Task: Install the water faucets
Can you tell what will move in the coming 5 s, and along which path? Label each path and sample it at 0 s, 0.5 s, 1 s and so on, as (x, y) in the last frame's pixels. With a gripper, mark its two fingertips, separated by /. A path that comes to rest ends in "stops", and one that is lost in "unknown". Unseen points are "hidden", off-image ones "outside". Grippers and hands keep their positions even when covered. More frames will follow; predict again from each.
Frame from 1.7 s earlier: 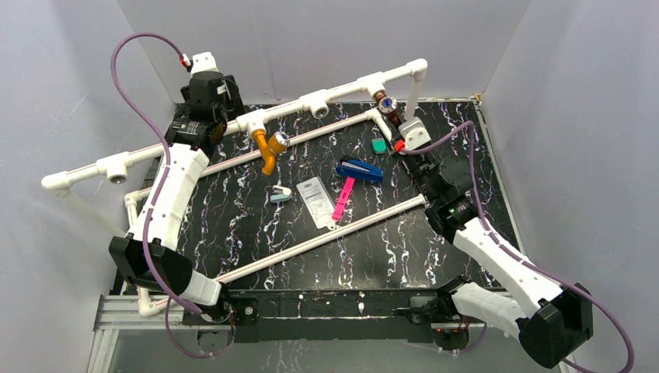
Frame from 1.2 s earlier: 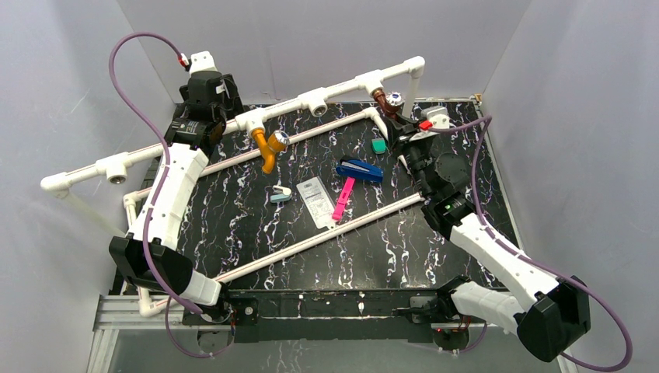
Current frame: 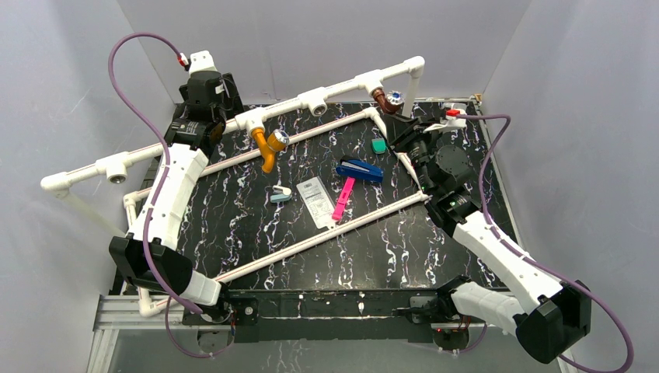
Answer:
robot's right gripper: (389, 113)/(396, 114) (390, 109)/(395, 112) (391, 110)/(394, 115) (391, 107)/(395, 111) (387, 101)/(393, 104) (387, 98)/(391, 102) (387, 99)/(389, 105) (389, 99)/(387, 106) (389, 101)/(386, 108) stops

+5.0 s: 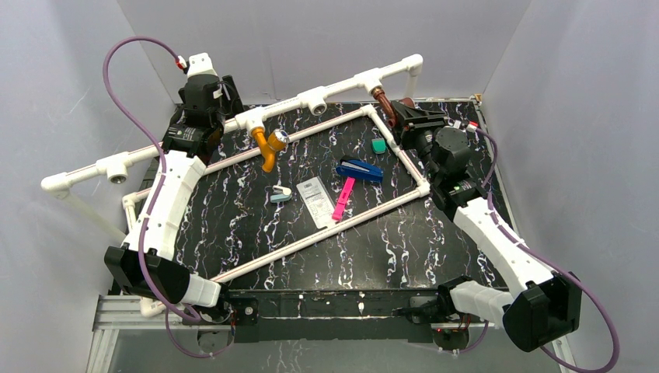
robot's right gripper: (395, 101)/(392, 111) (399, 98)/(394, 112) (398, 99)/(393, 115) (400, 105)/(398, 123) (406, 117)/(419, 130) (406, 138)/(435, 124) (404, 137)/(424, 114) (395, 127)/(408, 104) (390, 117)/(399, 100) (391, 110)/(397, 100) (387, 112)/(396, 102)

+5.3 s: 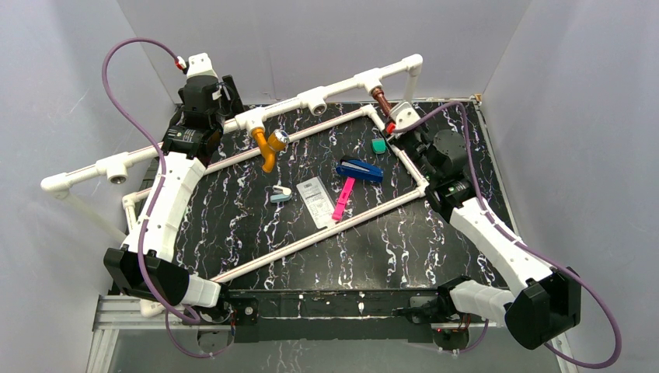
robot's right gripper: (383, 114)/(394, 105) (380, 114)/(391, 111) (378, 109)/(384, 115) (380, 105)/(379, 115) (382, 105)/(379, 116) (387, 95)/(382, 117) (389, 101)/(385, 123) (390, 113)/(389, 136) (388, 131)/(403, 146) (399, 143)/(431, 127) (401, 143)/(421, 113)

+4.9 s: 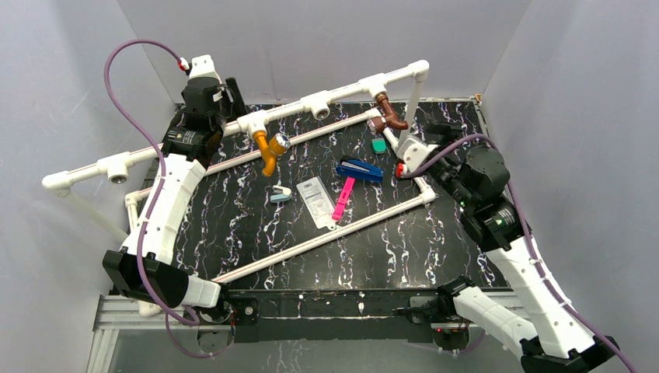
robot's right gripper: (403, 145)/(425, 115) (390, 133)/(399, 107) (379, 120)/(382, 107) (378, 117)/(385, 106) (376, 112)/(391, 106) (384, 105)/(394, 110) (390, 104)/(390, 114) (383, 110)/(381, 130) (386, 118)/(391, 139) (391, 130)/(418, 136) (401, 153)/(431, 127)

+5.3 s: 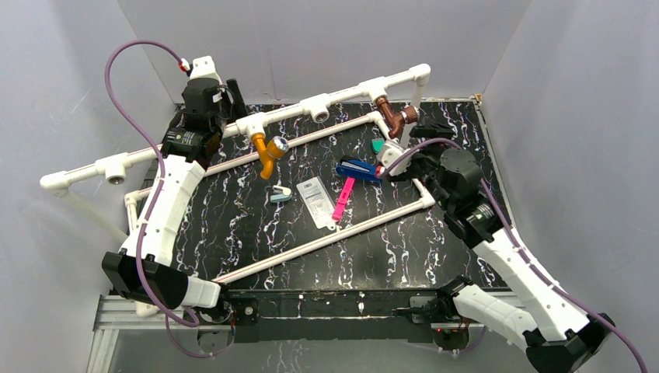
robot's right gripper: (407, 147)/(424, 118) (400, 125)/(406, 99) (400, 112)/(402, 101) (391, 120)/(401, 109) (375, 123)/(388, 122) (371, 116)/(374, 125) (375, 111)/(374, 122) (380, 105)/(377, 127) (379, 118)/(383, 139) (383, 132)/(402, 144) (394, 139)/(428, 125)

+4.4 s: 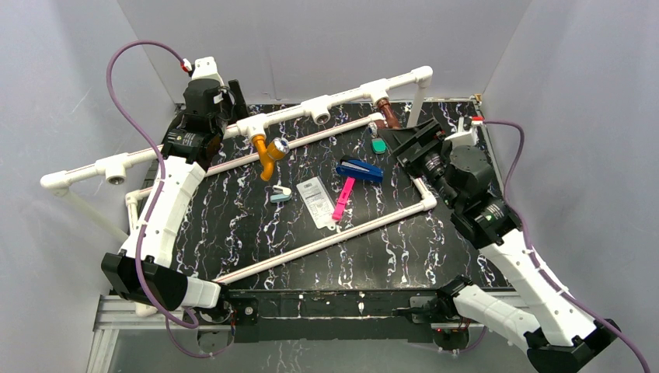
robot's right gripper: (382, 130)/(395, 146) (390, 137)/(422, 132) (396, 152)/(422, 121) (387, 135)/(403, 104) (382, 123)/(387, 110) (381, 121)/(388, 112) (380, 115)/(391, 111) (384, 110)/(390, 114) (387, 110)/(386, 118) (373, 114)/(373, 134) (387, 122)/(396, 141)

